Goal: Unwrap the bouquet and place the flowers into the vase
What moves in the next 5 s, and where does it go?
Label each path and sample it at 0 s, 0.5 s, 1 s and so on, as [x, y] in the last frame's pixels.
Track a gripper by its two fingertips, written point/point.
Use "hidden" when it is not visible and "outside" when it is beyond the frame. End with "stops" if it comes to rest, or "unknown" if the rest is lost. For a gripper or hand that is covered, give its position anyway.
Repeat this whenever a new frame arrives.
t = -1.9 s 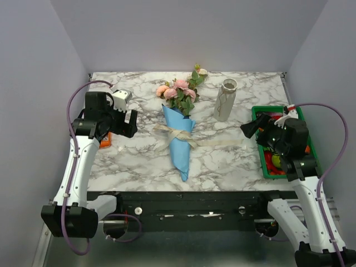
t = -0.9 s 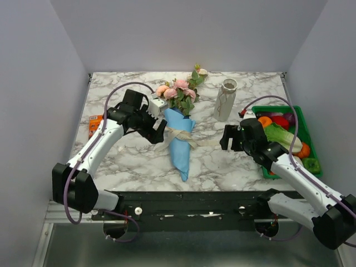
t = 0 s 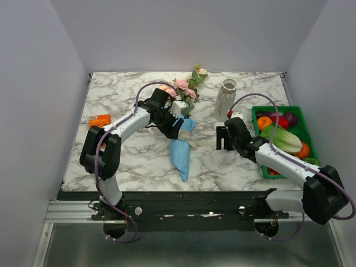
cream ribbon: [188, 139] [188, 139] [188, 139] [188, 139] [182, 136] [180, 135] [179, 135] [179, 134] [178, 133] [174, 130] [166, 136]
robot's left gripper: [170, 130]/[177, 138] [169, 130]/[178, 141] [163, 129]/[174, 140] [166, 134]/[173, 142] [171, 136]/[172, 136] [168, 130]/[168, 130] [164, 128]/[164, 128] [163, 128]/[163, 128] [160, 129]/[160, 129] [126, 113]/[126, 113] [93, 121]/[96, 122]
robot's right gripper: [218, 143]/[234, 142] [215, 139]/[231, 138] [214, 139]/[229, 138] [214, 139]/[229, 138] [213, 138]/[228, 137] [206, 145]/[221, 143] [201, 147]/[216, 142] [195, 145]/[208, 138] [199, 141]/[199, 141] [221, 128]/[221, 128] [244, 124]/[256, 128]

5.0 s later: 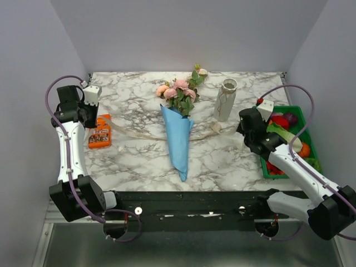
cream ribbon: [166, 136] [169, 137] [172, 137] [174, 137] [179, 137] stops
robot's left gripper: [93, 121]/[96, 122] [121, 109]/[136, 119] [155, 104]/[164, 111] [162, 108]/[168, 112] [159, 115]/[162, 118] [135, 113]/[147, 119] [131, 119]/[143, 125] [130, 119]/[143, 126] [131, 120]/[143, 126] [134, 120]/[146, 127] [139, 121]/[151, 128]
robot's right gripper: [244, 124]/[256, 128] [231, 126]/[251, 128] [221, 131]/[241, 130] [207, 141]/[226, 136] [182, 158]/[196, 145] [174, 168]/[185, 153] [174, 168]/[184, 155] [178, 160]/[186, 151] [177, 145]/[190, 138] [194, 145]/[213, 144] [196, 148]/[217, 148]

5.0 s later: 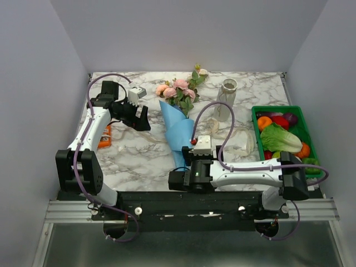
blue wrapping paper: [178, 137] [178, 137] [178, 137] [178, 137] [180, 137] [188, 139] [195, 141] stops
robot's left gripper: [139, 121]/[151, 128] [137, 120]/[149, 126] [133, 118]/[145, 125] [131, 118]/[144, 124] [130, 119]/[142, 125] [131, 117]/[143, 124] [162, 108]/[173, 118] [172, 100]/[181, 108] [168, 114]/[175, 120] [151, 101]/[163, 110] [146, 106]/[158, 114]
robot's right gripper: [196, 148]/[217, 148] [174, 154]/[192, 142] [178, 159]/[187, 144] [179, 149]/[187, 134] [176, 130]/[183, 123] [206, 122]/[223, 119] [216, 130]/[235, 130] [199, 142]/[213, 140] [195, 139]/[207, 139] [193, 137]/[194, 137] [190, 134]/[198, 135]

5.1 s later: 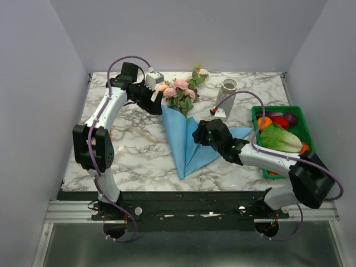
blue wrapping paper: [196, 141] [196, 141] [196, 141] [196, 141] [196, 141] [196, 141] [196, 141] [196, 141] [195, 142] [193, 140] [168, 126]
robot's left gripper: [151, 105]/[161, 113] [159, 102]/[166, 109] [163, 106]/[163, 106] [159, 104]/[164, 109] [160, 103]/[165, 109] [160, 105]/[164, 111] [157, 101]/[162, 108] [159, 106]/[163, 113] [161, 108]/[161, 108] [161, 102]/[161, 102] [178, 74]/[179, 77]
robot's right gripper: [193, 134]/[202, 134] [200, 130]/[208, 130] [190, 148]/[197, 145] [189, 153]/[198, 150] [188, 150]/[197, 147] [187, 148]/[196, 145] [187, 148]/[195, 145] [187, 148]/[195, 145] [187, 148]/[194, 145] [187, 147]/[194, 145] [189, 144]/[196, 141]

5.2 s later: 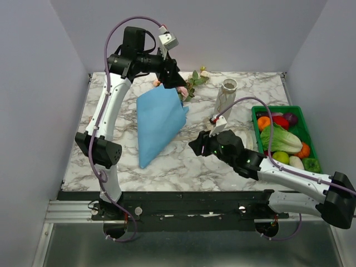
blue wrapping paper: [159, 121] [160, 124] [160, 123] [163, 125] [167, 128] [170, 130] [168, 130] [165, 128] [165, 128] [168, 128] [171, 130]
robot's left gripper: [179, 70]/[185, 82] [141, 91]/[152, 98] [144, 94]/[152, 100] [147, 101]/[150, 103] [151, 102]/[151, 102] [182, 100]/[182, 100] [178, 91]/[189, 99] [146, 101]/[154, 107] [150, 104]/[153, 110] [153, 104]/[153, 104] [178, 103]/[178, 103]
robot's right gripper: [189, 143]/[197, 140] [191, 142]/[200, 139] [191, 142]/[200, 139] [190, 144]/[199, 141] [191, 143]/[199, 141] [194, 140]/[203, 137] [204, 138]/[214, 135] [203, 139]/[213, 136] [201, 140]/[211, 138] [200, 139]/[210, 136] [203, 136]/[213, 134]

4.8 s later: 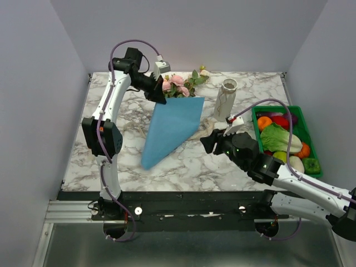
blue wrapping paper: [171, 127] [171, 135] [182, 137] [183, 138] [184, 139] [184, 140] [186, 141] [187, 142] [189, 144] [191, 146] [192, 147]
robot's left gripper: [166, 102]/[166, 102] [187, 97]/[190, 100] [194, 102]/[206, 113] [147, 108]/[161, 113] [146, 106]/[158, 108] [155, 108]/[164, 107] [162, 111]/[164, 111] [176, 105]/[180, 107] [212, 127]/[218, 134] [173, 115]/[180, 123] [165, 131]/[171, 139]
robot's right gripper: [201, 138]/[211, 135] [208, 135]/[218, 133] [220, 135]/[233, 133] [219, 136]/[232, 134] [217, 136]/[230, 135] [216, 137]/[228, 135] [215, 135]/[227, 133] [218, 134]/[229, 132] [226, 134]/[238, 133] [219, 133]/[233, 132] [215, 133]/[229, 131]

